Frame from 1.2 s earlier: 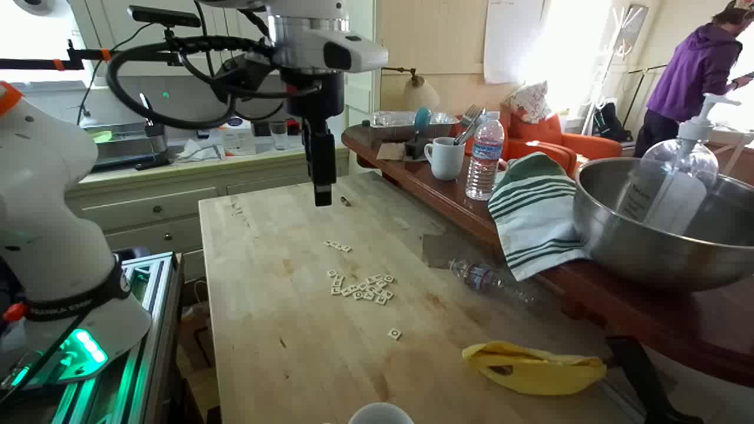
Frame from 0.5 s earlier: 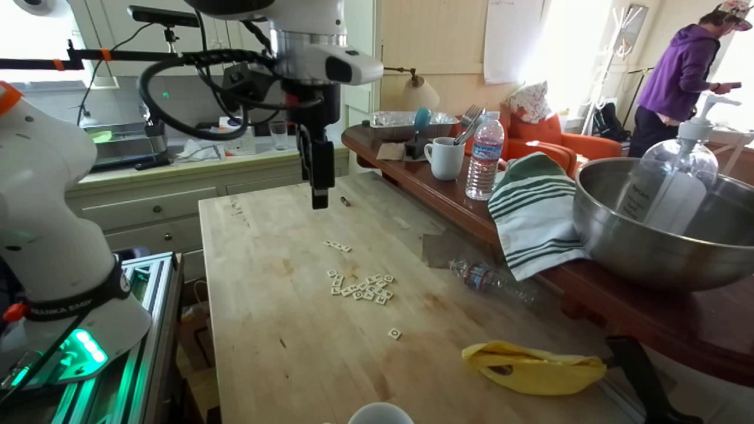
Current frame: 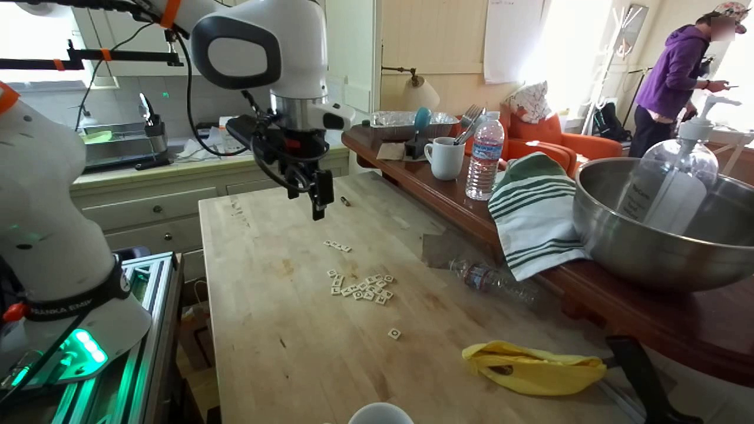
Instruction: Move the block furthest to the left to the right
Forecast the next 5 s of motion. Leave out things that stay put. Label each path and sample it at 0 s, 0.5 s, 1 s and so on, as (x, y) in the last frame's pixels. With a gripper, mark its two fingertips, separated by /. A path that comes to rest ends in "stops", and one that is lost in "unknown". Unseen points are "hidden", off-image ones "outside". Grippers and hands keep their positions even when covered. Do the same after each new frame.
gripper: (318, 219)/(295, 200) (319, 222)/(290, 208) (319, 225)/(289, 211) (323, 227)/(304, 217) (317, 236)/(313, 234) (323, 237)/(323, 237) (330, 237)/(329, 237) (330, 238)/(330, 238) (330, 239)/(329, 239) (327, 240)/(327, 240) (325, 251)/(324, 251)

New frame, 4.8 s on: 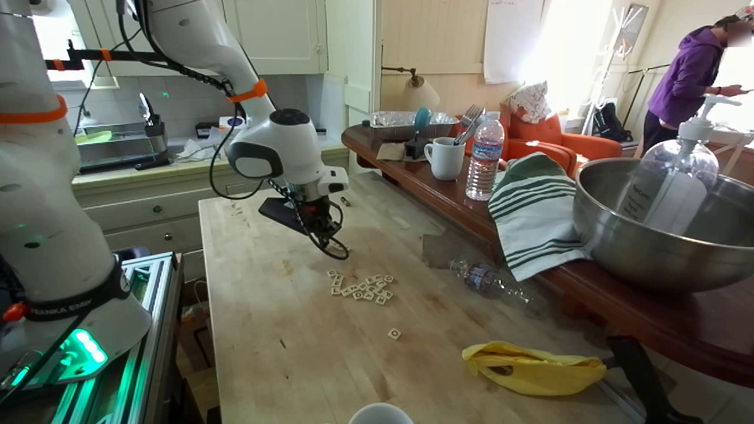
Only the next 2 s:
cream letter tile: (325, 247) (328, 266) (332, 279) stops
gripper: (325, 244)/(325, 244) (329, 264)/(329, 263) (334, 274)/(334, 274) (338, 251)/(337, 250) (341, 242)/(324, 236)

